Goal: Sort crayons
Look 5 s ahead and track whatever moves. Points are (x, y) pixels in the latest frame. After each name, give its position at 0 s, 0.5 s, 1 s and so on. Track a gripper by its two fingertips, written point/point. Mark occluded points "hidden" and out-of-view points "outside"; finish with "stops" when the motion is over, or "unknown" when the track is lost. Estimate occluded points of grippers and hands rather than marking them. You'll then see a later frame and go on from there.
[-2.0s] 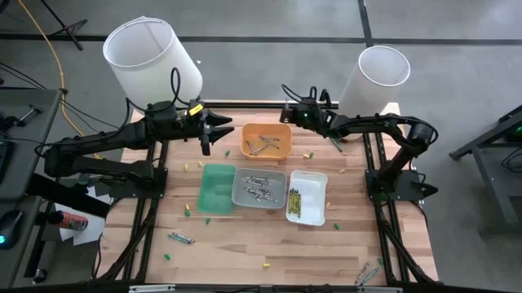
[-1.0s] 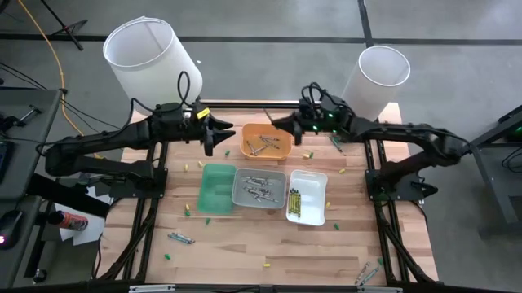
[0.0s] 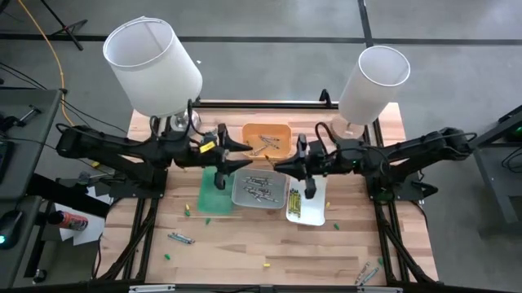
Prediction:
yellow crayon: (271, 162) (276, 167) (308, 202) hidden hidden hidden (317, 207) stops
robot's left gripper: (253, 148)/(253, 160) (251, 146)/(251, 157) (246, 135)/(247, 146) (246, 136)/(247, 147) (246, 137)/(247, 148) (246, 137)/(247, 148) (246, 137)/(247, 147) (247, 147)/(247, 156) (246, 140)/(247, 150) (244, 161)/(243, 171) (198, 226)/(193, 237)
robot's right gripper: (275, 165)/(275, 165) (274, 168)/(274, 168) (317, 206)/(317, 206) (308, 208)/(308, 208) (308, 208)/(308, 208) (304, 208)/(311, 209) (292, 180)/(298, 176) (269, 162)/(271, 152) (269, 160)/(270, 150) (269, 161)/(271, 151) (270, 164)/(272, 155)

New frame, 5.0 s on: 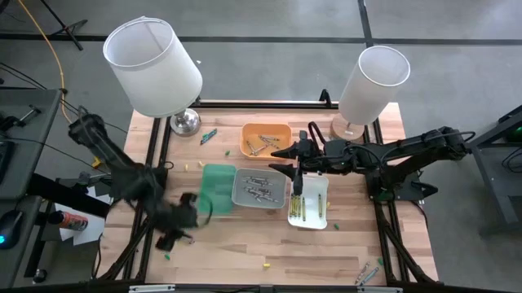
grey-wrapped crayon: (184, 238) hidden hidden hidden hidden hidden hidden hidden (225, 174) (233, 168) (240, 163)
teal-green crayon: (179, 239) hidden hidden hidden hidden hidden hidden (170, 256) stops
robot's left gripper: (198, 226)/(193, 237) (198, 239)/(196, 249) (195, 239)/(193, 249) (194, 238)/(192, 248) (194, 238)/(191, 247) (194, 240)/(194, 241) (196, 239)/(196, 239) (198, 238)/(198, 238) (226, 165)/(226, 166) (240, 152)/(240, 152) (241, 152)/(241, 152)

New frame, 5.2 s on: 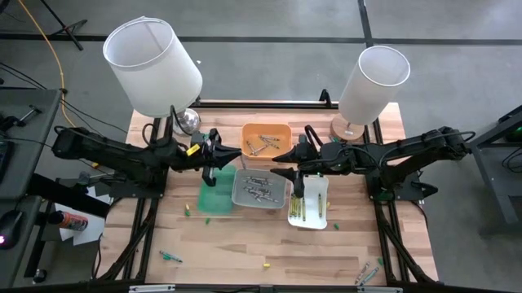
grey-wrapped crayon: (243, 160) hidden hidden hidden hidden (258, 150) stops
robot's left gripper: (241, 151)/(241, 151) (257, 134)/(257, 134) (270, 133)/(270, 133) (263, 141)/(263, 141) (263, 138)/(263, 141) (263, 126)/(266, 135) (249, 139)/(251, 147) (239, 153)/(241, 163) stops
robot's right gripper: (272, 169)/(273, 160) (270, 165)/(272, 157) (269, 162)/(271, 153) (270, 162)/(272, 154) (270, 162)/(272, 154) (270, 162)/(272, 154) (270, 163)/(272, 154) (270, 160)/(272, 151) (270, 160)/(272, 152) (322, 163)/(330, 161) (337, 157)/(344, 156)

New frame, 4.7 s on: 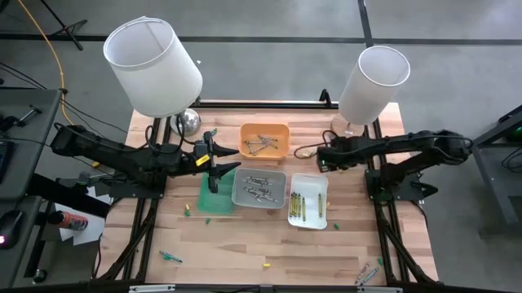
green crayon: hidden hidden hidden hidden hidden (307, 158) (291, 165) (288, 167) (288, 167) hidden hidden
robot's right gripper: (335, 164)/(343, 162) (336, 151)/(344, 150) (335, 153)/(343, 152) (335, 153)/(338, 152) (333, 156)/(333, 156) (309, 156)/(309, 156) (303, 155)/(303, 155) (298, 163)/(298, 163) (290, 166)/(290, 166) (289, 172)/(289, 172) (290, 173)/(290, 173)

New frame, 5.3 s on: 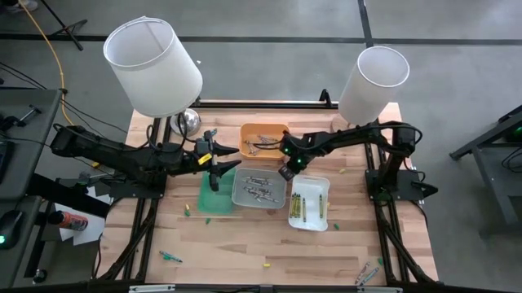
green crayon: hidden hidden (290, 156) (290, 155) (290, 155) (290, 155) (289, 155) hidden (281, 146) (261, 150) (251, 154)
robot's right gripper: (291, 170)/(291, 170) (293, 167)/(293, 167) (295, 151)/(295, 151) (299, 155)/(299, 150) (298, 155)/(296, 148) (299, 156)/(296, 149) (300, 156)/(300, 155) (308, 154)/(308, 154) (292, 151)/(292, 151) (264, 152)/(264, 152) (253, 161)/(253, 161)

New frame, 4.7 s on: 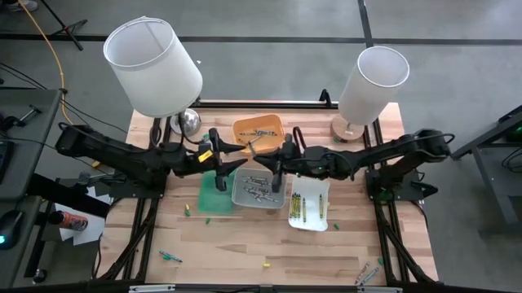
green crayon: (253, 151) (250, 156) (249, 151) (248, 147) hidden hidden hidden (207, 186) stops
robot's left gripper: (246, 148)/(248, 159) (252, 149)/(254, 160) (253, 151)/(253, 152) (242, 141)/(242, 142) (217, 152)/(217, 152) (215, 178)/(215, 178) (214, 182)/(214, 182) (207, 178)/(210, 180) (218, 166)/(225, 169) (226, 127)/(228, 135) (229, 129)/(231, 136)
robot's right gripper: (256, 157)/(256, 157) (253, 162)/(253, 162) (254, 163)/(254, 163) (258, 159)/(261, 152) (284, 152)/(291, 142) (291, 150)/(300, 144) (291, 150)/(300, 144) (291, 151)/(300, 144) (290, 153)/(299, 146) (277, 156)/(283, 146) (278, 130)/(279, 129)

